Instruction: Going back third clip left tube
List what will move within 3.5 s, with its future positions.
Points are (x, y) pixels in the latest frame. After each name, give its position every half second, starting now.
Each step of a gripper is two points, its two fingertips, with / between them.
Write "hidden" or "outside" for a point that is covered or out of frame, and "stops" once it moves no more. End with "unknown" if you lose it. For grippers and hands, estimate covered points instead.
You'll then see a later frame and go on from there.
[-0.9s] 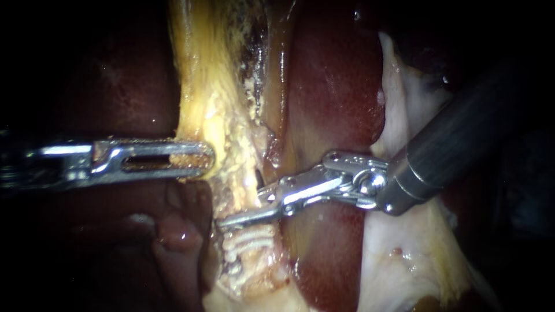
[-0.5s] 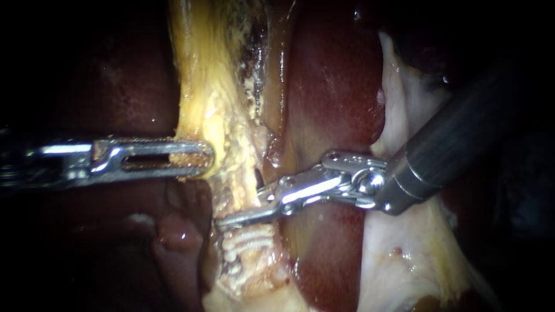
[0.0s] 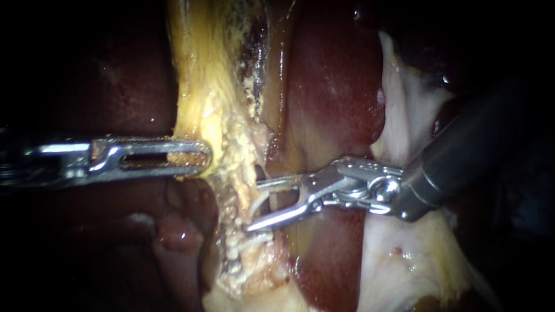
white surgical clip: (258, 206) (276, 207) (252, 206) (240, 205) (245, 202) stops
yellowish tissue tube (cystic duct): (249, 206) (263, 206) (243, 206) (234, 207) (239, 208) (245, 210) stops
right gripper: (242, 186)/(245, 229) (258, 185)/(262, 237) (235, 187)/(234, 238) (225, 187)/(221, 237) (232, 183)/(232, 233) (259, 174)/(266, 225) (296, 159)/(306, 215) (316, 152)/(326, 211)

